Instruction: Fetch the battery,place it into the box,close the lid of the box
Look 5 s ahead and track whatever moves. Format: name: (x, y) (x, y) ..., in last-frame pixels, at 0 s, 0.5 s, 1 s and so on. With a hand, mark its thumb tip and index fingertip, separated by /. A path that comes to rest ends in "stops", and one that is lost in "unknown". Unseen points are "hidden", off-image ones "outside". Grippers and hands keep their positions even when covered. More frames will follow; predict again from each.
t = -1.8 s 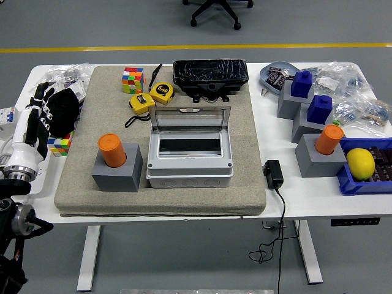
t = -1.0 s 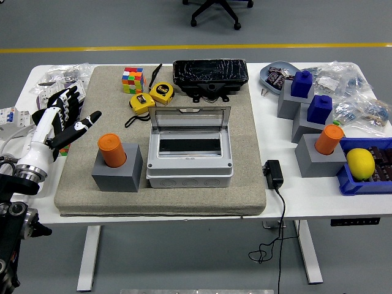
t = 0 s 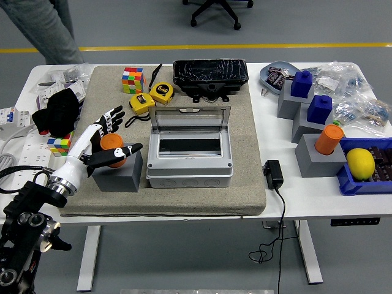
orange cylindrical battery: (112, 150) (112, 150) (113, 150) (114, 153) (111, 155) (108, 152) (100, 142) (99, 125) (143, 127) (180, 135) (195, 137)
gray holder block with round socket: (118, 167) (118, 167) (118, 167) (117, 171) (116, 175) stops
left robot hand: (141, 146)/(121, 107) (141, 150)/(119, 109) (142, 153)/(122, 115) (145, 153)/(130, 132) (145, 151)/(129, 146) (141, 145)/(122, 143) (134, 133)/(114, 132) (137, 121)/(115, 116) (177, 133)/(161, 122) (211, 147)/(199, 131) (225, 150)/(213, 132)
human hand on the right: outside outside (177, 80)/(177, 89) (184, 105)/(182, 122) (181, 99)/(182, 122) (181, 96)/(182, 122) stops
human hand on the left: outside outside (114, 20)/(105, 24) (149, 22)/(143, 25) (151, 26)/(147, 30) outside outside outside outside outside outside

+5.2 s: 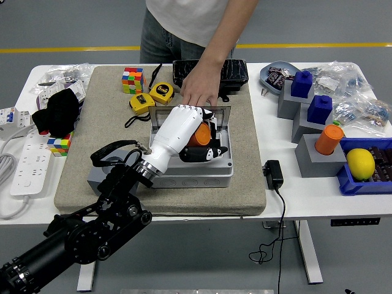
orange cylindrical battery: (198, 137) (192, 134) (188, 135) (188, 136) (185, 138) (178, 145) (177, 148) (179, 149) (179, 149) (181, 151) (192, 154)
left robot hand: (227, 149)/(215, 131) (223, 145)/(209, 133) (223, 148)/(205, 135) (225, 148)/(205, 136) (227, 147)/(207, 132) (228, 147)/(213, 124) (233, 148)/(221, 119) (239, 143)/(228, 112) (233, 123)/(227, 98) (226, 107)/(205, 62) (219, 107)/(192, 67)
human hand on the right: (181, 96)/(182, 123) (181, 95)/(183, 121) (182, 95)/(183, 121) (182, 95)/(184, 121) (183, 95)/(184, 121) (183, 95)/(184, 119) (183, 95)/(185, 119) (185, 96)/(186, 119) (255, 118)/(257, 128) (162, 145)/(165, 160) (258, 139)/(267, 152)

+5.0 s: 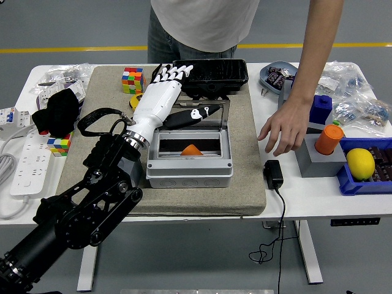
transparent hinged box lid: (190, 114) (190, 114) (190, 118) (190, 121) (190, 125) (190, 132) (190, 142) stops
left robot hand: (219, 107)/(192, 67) (210, 109)/(184, 87) (212, 110)/(187, 102) (211, 108)/(182, 111) (210, 111)/(179, 114) (211, 121)/(179, 124) (208, 130)/(177, 132) (198, 89)/(187, 101) (107, 47)/(143, 100) (29, 43)/(87, 40) (16, 58)/(48, 63)
human hand on the right: (258, 139)/(267, 152) (191, 103)/(192, 119) (189, 105)/(194, 119) (186, 106)/(188, 119) (187, 108)/(188, 120) (188, 110)/(188, 121) (188, 110)/(189, 121) (134, 48)/(152, 53) outside outside outside

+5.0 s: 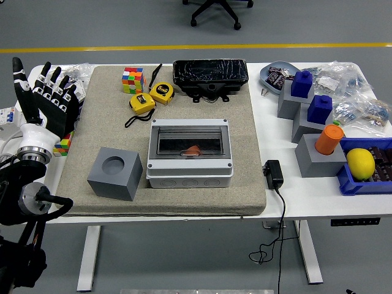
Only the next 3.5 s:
left robot hand: (16, 58)/(48, 63) (48, 77)/(42, 85) (62, 108)/(32, 109) (71, 112)/(38, 106) (69, 124)/(41, 106) (67, 122)/(42, 101) (67, 117)/(43, 98) (68, 120)/(45, 105)

